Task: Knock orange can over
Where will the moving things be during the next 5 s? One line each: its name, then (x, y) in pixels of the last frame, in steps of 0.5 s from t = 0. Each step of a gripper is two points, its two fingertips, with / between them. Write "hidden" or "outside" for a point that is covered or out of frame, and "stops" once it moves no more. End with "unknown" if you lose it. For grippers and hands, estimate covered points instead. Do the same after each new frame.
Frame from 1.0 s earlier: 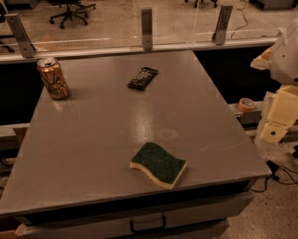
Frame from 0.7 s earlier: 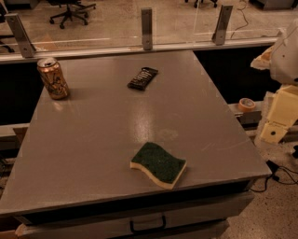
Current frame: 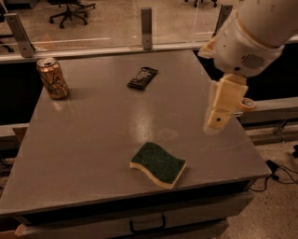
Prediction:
orange can: (53, 78) (53, 78) (53, 78) (53, 78) (53, 78) (53, 78) (53, 78) (53, 78) (58, 76) (75, 68) (99, 68)
robot gripper: (210, 132)/(199, 54) (175, 125)/(162, 45) (144, 114)/(136, 36) (96, 98)/(98, 35) (59, 89)/(68, 36) (44, 88)/(65, 45) (34, 87)/(59, 56) (36, 81)/(49, 64) (43, 75)/(51, 63) (61, 67)/(68, 56) (87, 71)/(92, 58)

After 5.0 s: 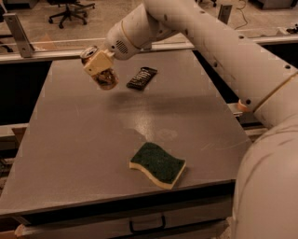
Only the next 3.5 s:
orange can: (99, 68) (117, 74) (124, 81) (120, 88) (114, 94) (110, 98) stops
robot gripper: (87, 71)/(92, 58) (105, 81)/(109, 67) (113, 90)/(116, 75) (111, 98)/(113, 82) (110, 108)/(113, 84) (110, 116)/(113, 81) (110, 116)/(114, 70) (133, 99)/(138, 53)

